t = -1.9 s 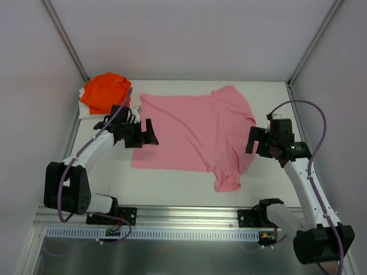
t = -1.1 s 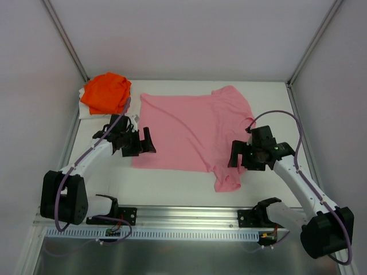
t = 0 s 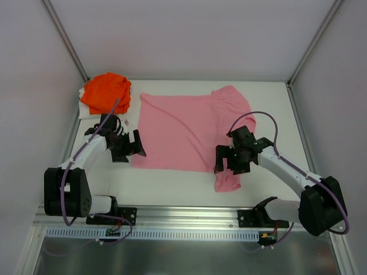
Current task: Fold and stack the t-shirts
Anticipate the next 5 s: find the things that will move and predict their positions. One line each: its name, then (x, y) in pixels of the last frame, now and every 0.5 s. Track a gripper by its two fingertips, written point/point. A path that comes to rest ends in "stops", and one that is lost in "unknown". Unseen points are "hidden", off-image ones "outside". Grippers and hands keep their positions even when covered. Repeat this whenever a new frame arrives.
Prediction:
robot's left gripper: (129, 161)/(146, 155) (133, 162)/(148, 155) (133, 162)/(149, 155) (133, 162)/(149, 155) (134, 162)/(149, 155) (134, 161)/(149, 154) stops
robot's right gripper: (215, 172)/(233, 173) (215, 172)/(230, 173) (220, 174)/(221, 174) (213, 176)/(224, 176) (213, 175)/(225, 175) (218, 177)/(218, 177) (207, 176)/(209, 176) (210, 184)/(228, 182) (218, 189)/(237, 189) (221, 189)/(238, 190) (227, 187)/(228, 187)

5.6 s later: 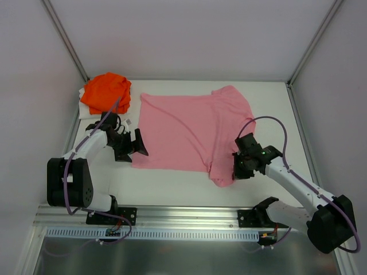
robot's left gripper: (132, 160)/(147, 154) (129, 166)/(145, 160) (139, 163)/(144, 160) (140, 157)/(140, 157) (138, 153)/(138, 153) (136, 158)/(137, 158) (136, 147)/(136, 147) (138, 135)/(138, 135) (140, 133)/(141, 133) stops
robot's right gripper: (234, 178)/(234, 178) (236, 180)/(236, 180) (237, 179)/(237, 179) (238, 175)/(238, 175) (243, 171)/(243, 171) (249, 182)/(249, 182) (247, 174)/(247, 174) (250, 155)/(250, 155) (246, 141)/(246, 141) (246, 130)/(246, 130) (250, 127)/(250, 127)

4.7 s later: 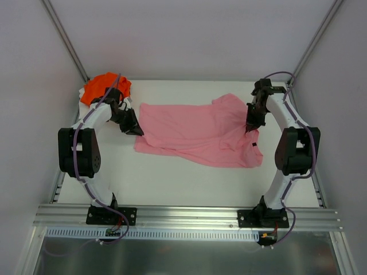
pink t-shirt: (202, 131) (202, 131) (203, 130) (203, 130) (203, 130) (203, 130) (203, 130) (203, 130) (202, 133) (200, 140) (199, 144)
robot's left gripper: (142, 134)/(143, 133) (141, 134)/(141, 134) (141, 134)/(141, 134) (142, 130)/(142, 130) (141, 125)/(144, 123) (130, 116)/(146, 110) (135, 103)/(147, 96) (144, 110)/(155, 101) (149, 117)/(160, 108) (146, 128)/(159, 119) (142, 129)/(156, 121)
robot's right gripper: (247, 131)/(247, 131) (248, 126)/(248, 126) (237, 119)/(251, 124) (243, 103)/(260, 109) (245, 115)/(262, 123) (245, 115)/(263, 123) (237, 94)/(252, 102) (231, 104)/(243, 114) (229, 111)/(240, 123) (229, 126)/(242, 138) (233, 119)/(247, 130)

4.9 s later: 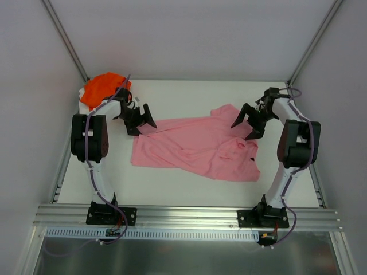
robot's left gripper: (143, 135)/(156, 127) (143, 100)/(157, 92) (147, 105)/(159, 97) (148, 103)/(160, 96) (148, 103)/(160, 96) (149, 103)/(161, 96) (149, 103)/(160, 96) (148, 103)/(160, 96) (146, 108)/(158, 100) (131, 126)/(143, 116) (132, 122)/(143, 113)
robot's right gripper: (232, 127)/(245, 139) (232, 91)/(243, 102) (226, 104)/(235, 117) (239, 95)/(246, 108) (238, 94)/(246, 107) (235, 95)/(242, 108) (227, 97)/(233, 110) (225, 108)/(225, 109) (228, 107)/(228, 107) (231, 108)/(231, 108) (232, 110)/(232, 110)

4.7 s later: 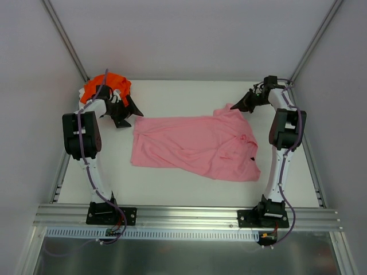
pink t-shirt: (199, 144) (199, 144) (199, 144) (200, 144) (198, 145) (198, 152) (198, 156) stops
robot's left gripper: (131, 125)/(142, 115) (135, 121)/(146, 111) (149, 119)/(149, 119) (148, 118)/(148, 118) (146, 112)/(146, 112) (145, 122)/(145, 122) (145, 131)/(145, 131) (138, 136)/(150, 129) (139, 137)/(151, 130) (141, 141)/(152, 133) (136, 153)/(149, 145)
robot's right gripper: (231, 109)/(231, 109) (234, 109)/(234, 109) (234, 109)/(234, 109) (234, 109)/(234, 109) (237, 111)/(237, 111) (239, 132)/(239, 132) (238, 148)/(243, 153) (239, 150)/(254, 161) (238, 147)/(253, 158) (234, 134)/(249, 145) (233, 131)/(247, 142)

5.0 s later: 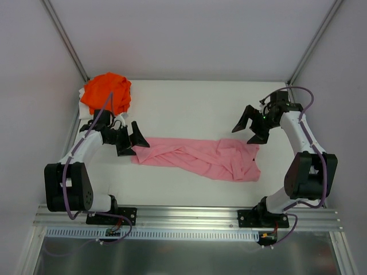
robot's left gripper: (136, 153)/(149, 145) (133, 160)/(147, 152) (134, 160)/(148, 152) (136, 157)/(147, 150) (136, 156)/(148, 149) (136, 156)/(147, 149) (137, 155)/(148, 148) (144, 153)/(145, 153) (143, 145)/(143, 145) (143, 122)/(143, 122) (147, 115)/(147, 115)

